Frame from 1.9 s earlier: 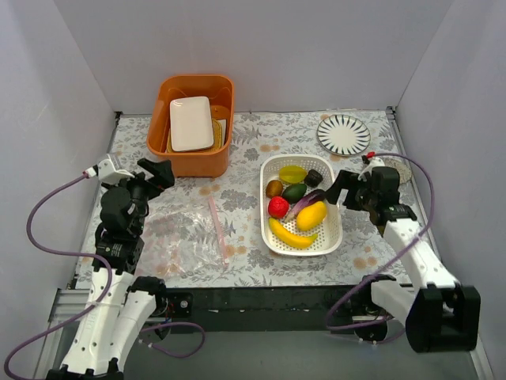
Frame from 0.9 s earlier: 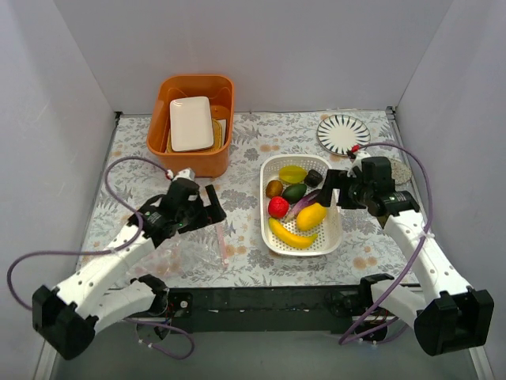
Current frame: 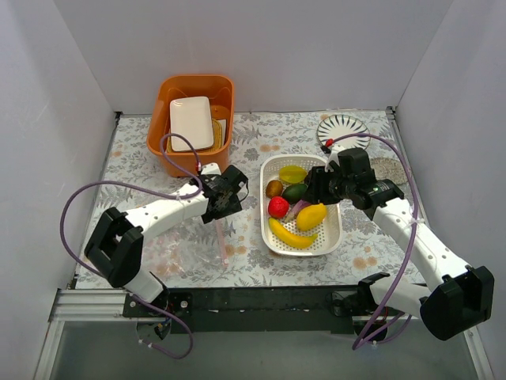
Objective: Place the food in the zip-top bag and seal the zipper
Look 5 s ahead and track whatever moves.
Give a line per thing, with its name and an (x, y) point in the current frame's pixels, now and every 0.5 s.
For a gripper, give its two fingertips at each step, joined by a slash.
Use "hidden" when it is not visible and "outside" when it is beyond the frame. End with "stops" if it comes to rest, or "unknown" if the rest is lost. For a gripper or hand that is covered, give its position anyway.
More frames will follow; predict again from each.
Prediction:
clear zip-top bag: (180, 237) (182, 237) (184, 237) (189, 233) (193, 228) (195, 225) (199, 222) (197, 215) (187, 217) stops
robot's left gripper: (212, 217)/(230, 210) (211, 221)/(225, 217) (216, 225)/(219, 224) (219, 214)/(220, 214) (225, 207)/(226, 207) (231, 205)/(233, 204) (231, 204)/(232, 204) (199, 196)/(201, 195) (200, 202)/(202, 201) (208, 204)/(209, 204) (212, 203)/(213, 203)
robot's right gripper: (302, 197)/(312, 196) (302, 197)/(311, 196) (302, 198)/(310, 197) (296, 199)/(302, 198) (259, 206)/(266, 205) (238, 206)/(245, 205) (238, 207)/(238, 207) (247, 204)/(247, 204) (238, 201)/(247, 200) (264, 188)/(281, 185) (281, 205)/(298, 204)

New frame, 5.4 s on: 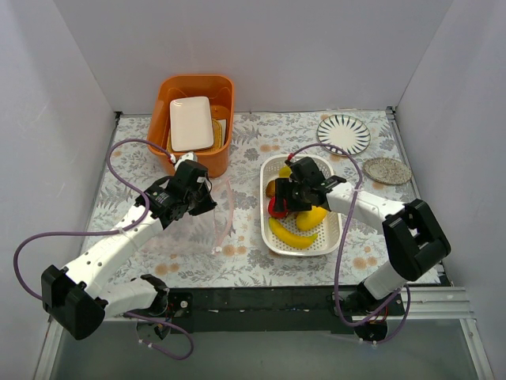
clear zip-top bag: (187, 218) (187, 218) (187, 218) (188, 218) (193, 218) (199, 213) (201, 208) stops
red round fruit: (277, 207) (276, 206) (272, 204) (256, 196) (239, 209) (234, 209) (188, 222) (182, 223) stops
yellow mango: (311, 216) (311, 216) (311, 216) (311, 216) (311, 216) (311, 216) (311, 216) (311, 216) (311, 216) (312, 215) (304, 205)
robot's left gripper: (212, 204)/(213, 203) (213, 204)/(214, 204) (213, 205)/(214, 205) (214, 204)/(216, 204) (221, 202)/(222, 201) (222, 198)/(223, 197) (219, 193)/(220, 192) (219, 193)/(220, 193) stops
robot's right gripper: (274, 210)/(290, 209) (267, 204)/(286, 204) (269, 204)/(282, 204) (247, 196)/(259, 194) (233, 208)/(244, 205) (226, 206)/(241, 202) (243, 192)/(264, 187) (292, 215)/(318, 218) (302, 208)/(326, 218) (302, 216)/(322, 223) (299, 210)/(317, 214)

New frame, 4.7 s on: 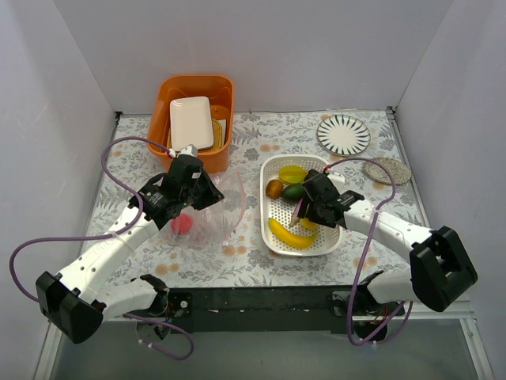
yellow mango: (313, 215) (295, 197) (253, 202) (238, 205) (235, 196) (206, 214) (195, 222) stops
robot's right gripper: (303, 214)/(321, 220) (286, 204)/(303, 206) (245, 210)/(256, 204) (235, 214)/(246, 209) (229, 202)/(242, 199) (227, 201)/(245, 197) (262, 205)/(285, 200) (279, 233)/(297, 221) (283, 243)/(296, 230) (286, 244)/(294, 237) (284, 242)/(290, 236)

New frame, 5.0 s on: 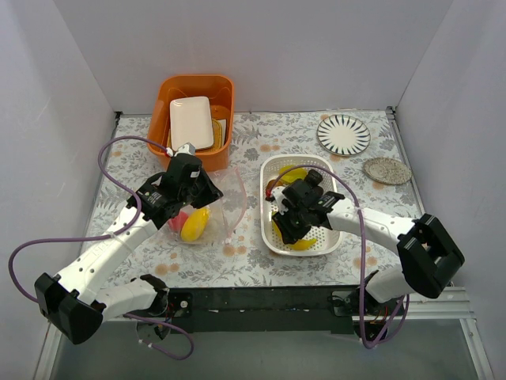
yellow banana: (290, 235) (288, 219) (257, 205) (241, 209) (236, 209) (236, 204) (238, 202) (243, 203) (247, 199) (239, 183) (237, 183)
robot's right gripper: (284, 241)/(290, 236) (280, 226)/(287, 221) (251, 208)/(257, 205) (237, 215)/(240, 216) (232, 204)/(234, 208) (233, 194)/(234, 200) (234, 189)/(235, 195) (236, 201)/(238, 207) (245, 203)/(248, 203) (237, 190)/(238, 188) (235, 192)/(236, 189)

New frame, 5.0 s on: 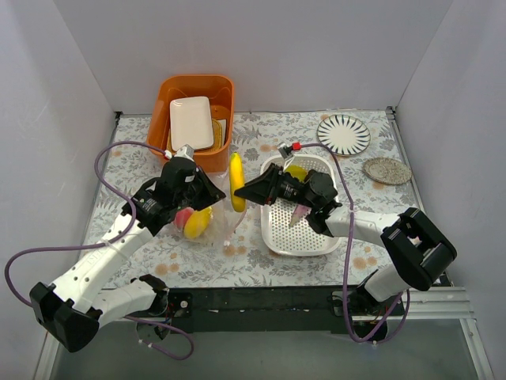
red round fruit: (184, 218) (193, 218) (193, 218) (196, 216) (196, 211) (192, 210) (187, 209) stops
yellow mango: (198, 221) (209, 222) (210, 222) (213, 221) (210, 217) (206, 215) (198, 215) (194, 221) stops
yellow banana: (237, 182) (241, 193) (239, 201) (237, 202) (233, 202) (229, 201) (213, 193) (200, 198) hidden hidden hidden
robot's left gripper: (223, 195)/(224, 194) (225, 190)/(226, 189) (222, 188)/(223, 187) (220, 187)/(221, 186) (218, 184)/(219, 183) (217, 183)/(218, 183) (209, 181)/(210, 181) (215, 202)/(216, 202) (227, 206)/(228, 206) stops
robot's right gripper: (235, 190)/(235, 188) (239, 201)/(241, 198) (235, 211)/(239, 207) (235, 213)/(239, 208) (230, 215)/(243, 203) (235, 204)/(239, 201) (232, 203)/(242, 196) (260, 193)/(274, 188) (284, 200)/(310, 200) (288, 204)/(312, 206) (288, 208)/(309, 213)

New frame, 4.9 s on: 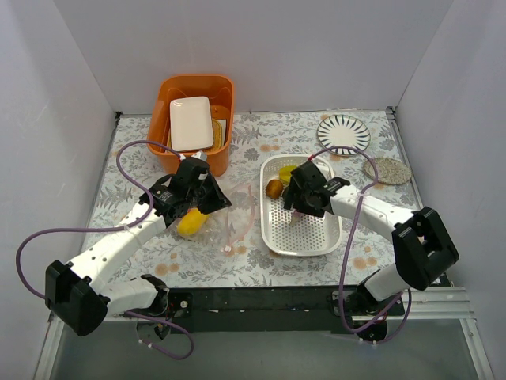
purple eggplant: (307, 205) (307, 203) hidden hidden (308, 199) (286, 190) (271, 206) (257, 216) (242, 215) (233, 203) (224, 204)
robot's right gripper: (288, 207)/(308, 212) (293, 213)/(306, 216) (301, 224)/(307, 224) (300, 223)/(312, 223) (304, 218)/(311, 218) (286, 208)/(292, 205) (277, 227)/(281, 224) (263, 237)/(267, 235) (249, 229)/(252, 227) (236, 218)/(240, 217) (224, 219)/(229, 218)

